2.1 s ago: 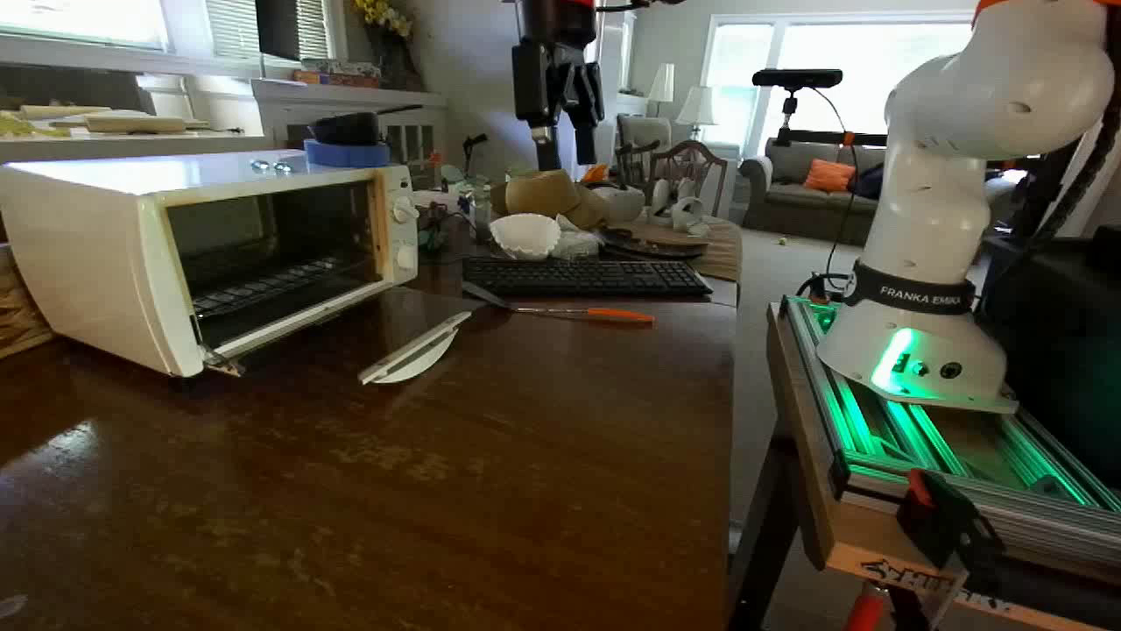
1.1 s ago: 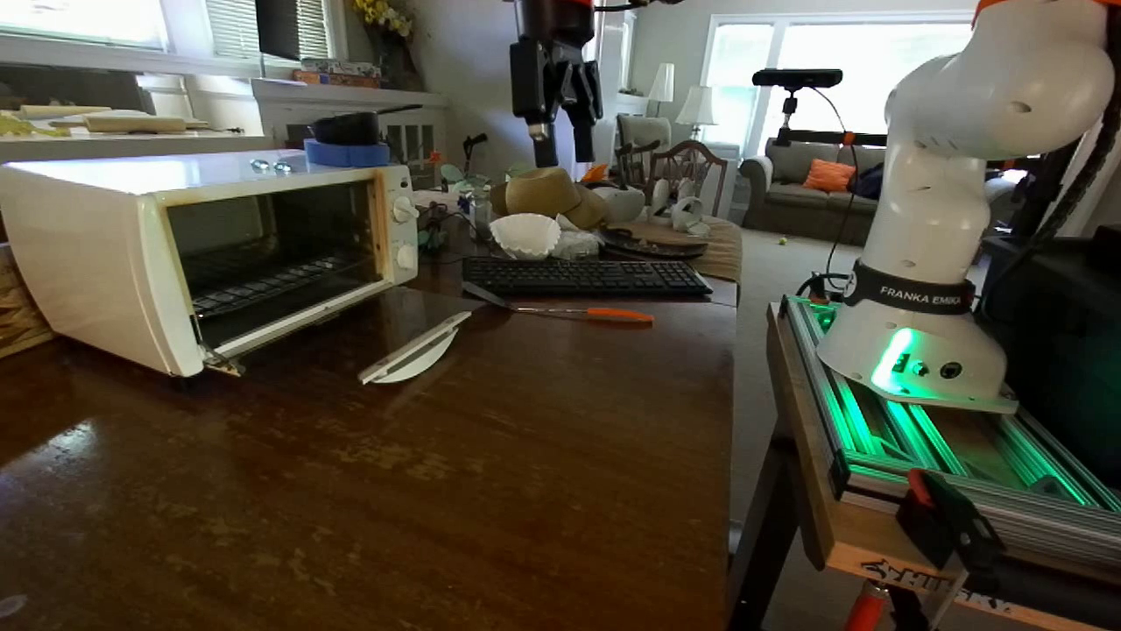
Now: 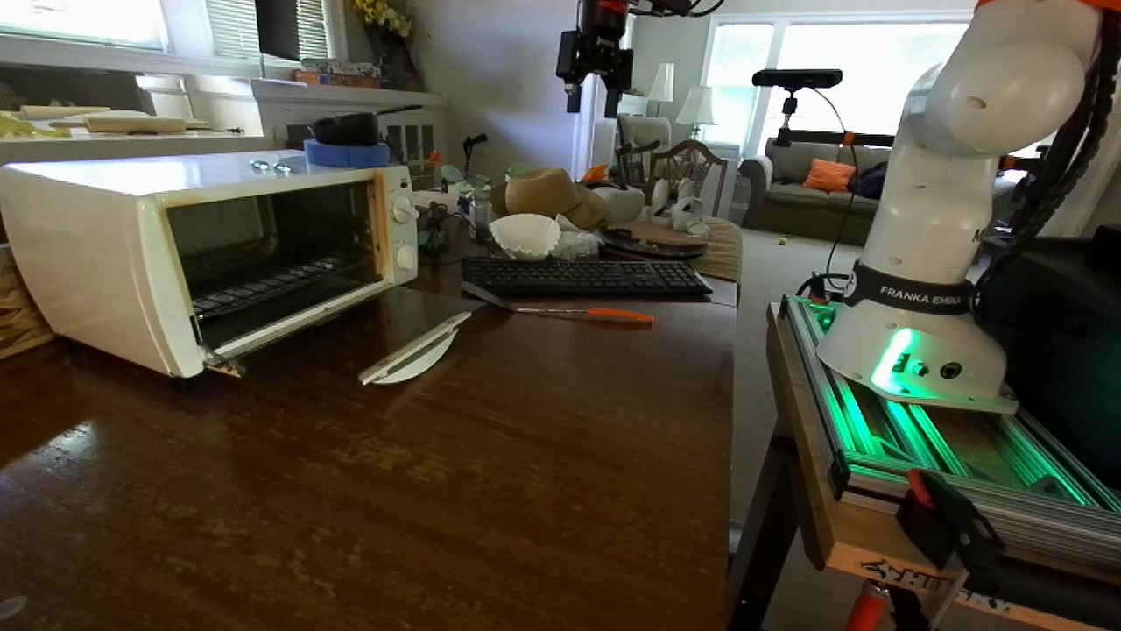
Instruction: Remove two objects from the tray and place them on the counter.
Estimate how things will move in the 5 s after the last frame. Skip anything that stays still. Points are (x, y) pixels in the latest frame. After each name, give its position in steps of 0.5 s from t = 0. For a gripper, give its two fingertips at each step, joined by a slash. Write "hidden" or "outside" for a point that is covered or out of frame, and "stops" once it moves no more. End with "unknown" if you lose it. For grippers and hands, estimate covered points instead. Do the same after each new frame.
gripper: (610, 118)/(576, 115) (644, 114)/(614, 118) (653, 117)/(622, 121) (643, 116)/(616, 118) (657, 141)/(634, 143) (653, 151)/(635, 154) (650, 162)/(638, 167) (653, 170)/(644, 176) (653, 171)/(644, 177) (652, 184)/(646, 191) (652, 208)/(649, 214)

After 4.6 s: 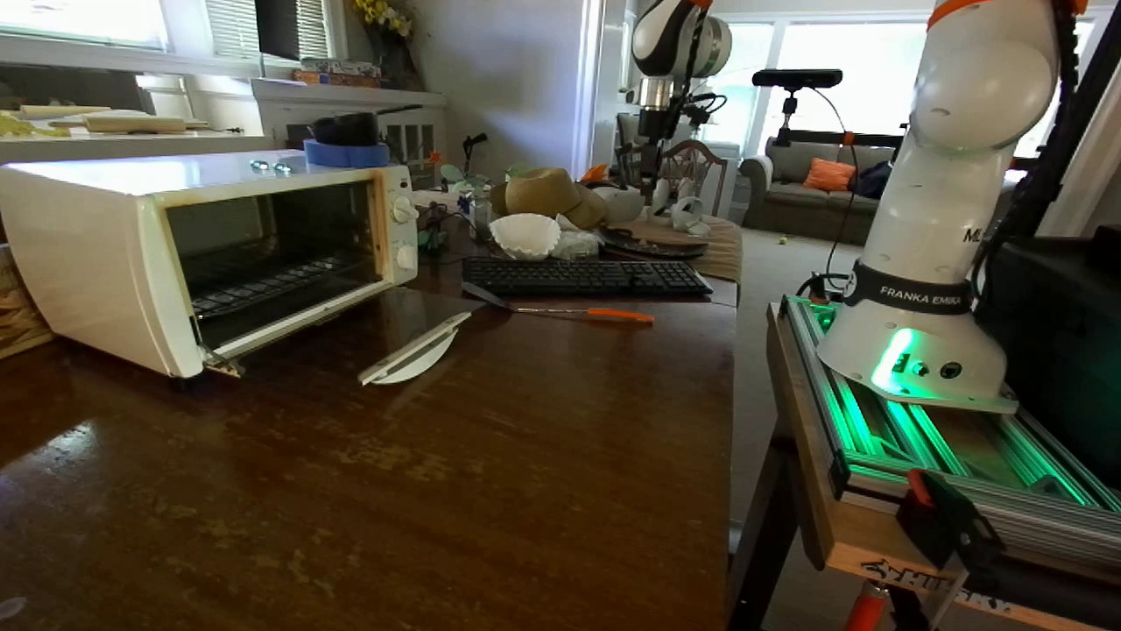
gripper: (651, 189)/(647, 196) (653, 212)/(650, 217) (650, 221)/(647, 228) (643, 232)/(641, 236) (641, 235)/(639, 238) (641, 237)/(640, 241) (641, 241)/(641, 242) (641, 242)/(641, 243) (640, 238)/(640, 238) (637, 219)/(636, 220) (628, 221)/(627, 222)

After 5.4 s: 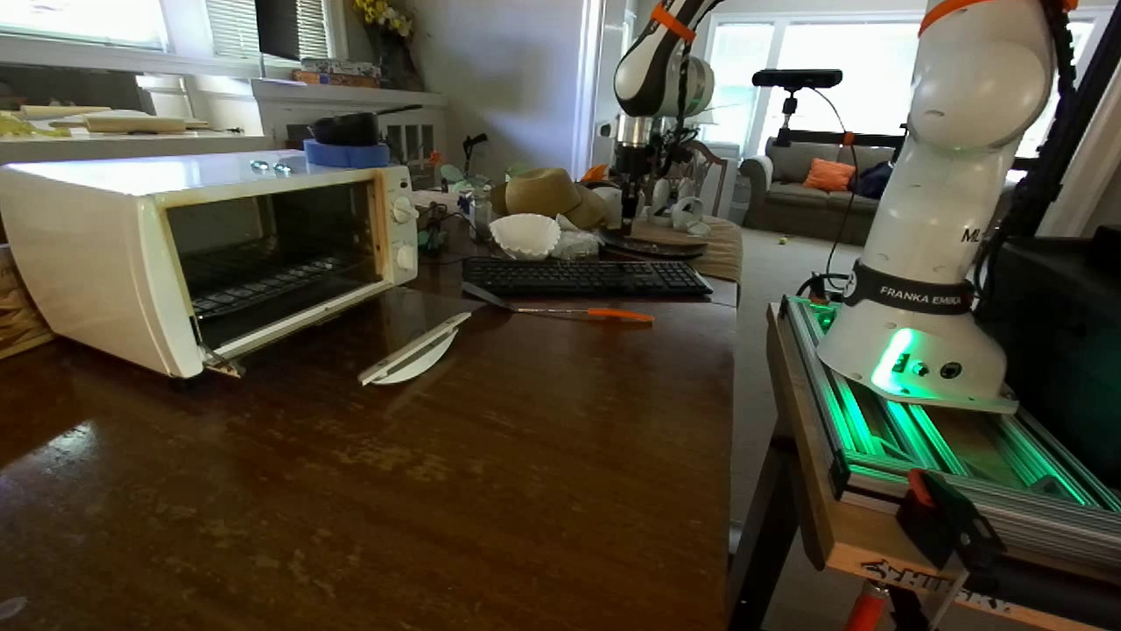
gripper: (626, 234)/(626, 234) (624, 246)/(624, 246) (622, 255)/(622, 256) (621, 260)/(621, 261) (624, 253)/(625, 262) (633, 227)/(632, 242) (656, 205)/(648, 220) (678, 199)/(661, 212) (673, 201)/(650, 210) (666, 197)/(642, 204) (661, 192)/(636, 199)

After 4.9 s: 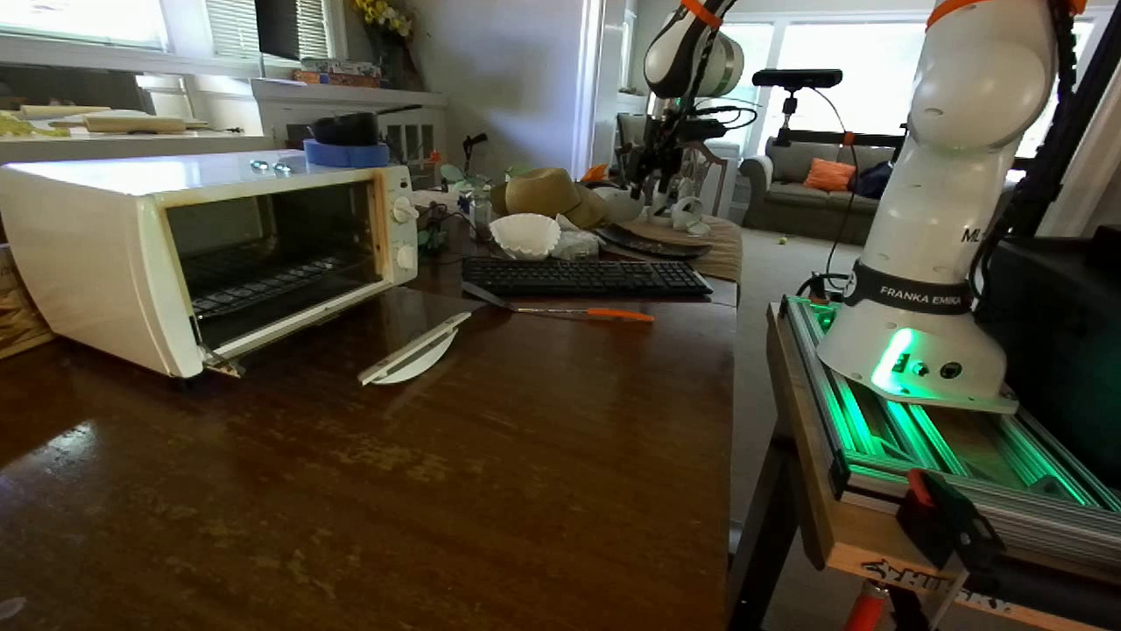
gripper: (661, 192)/(636, 199) (665, 195)/(641, 202) (671, 204)/(645, 211) (673, 213)/(643, 220) (673, 215)/(642, 221) (669, 220)/(647, 224) (666, 225)/(651, 228) (663, 232)/(652, 234) (661, 237)/(654, 238) stops

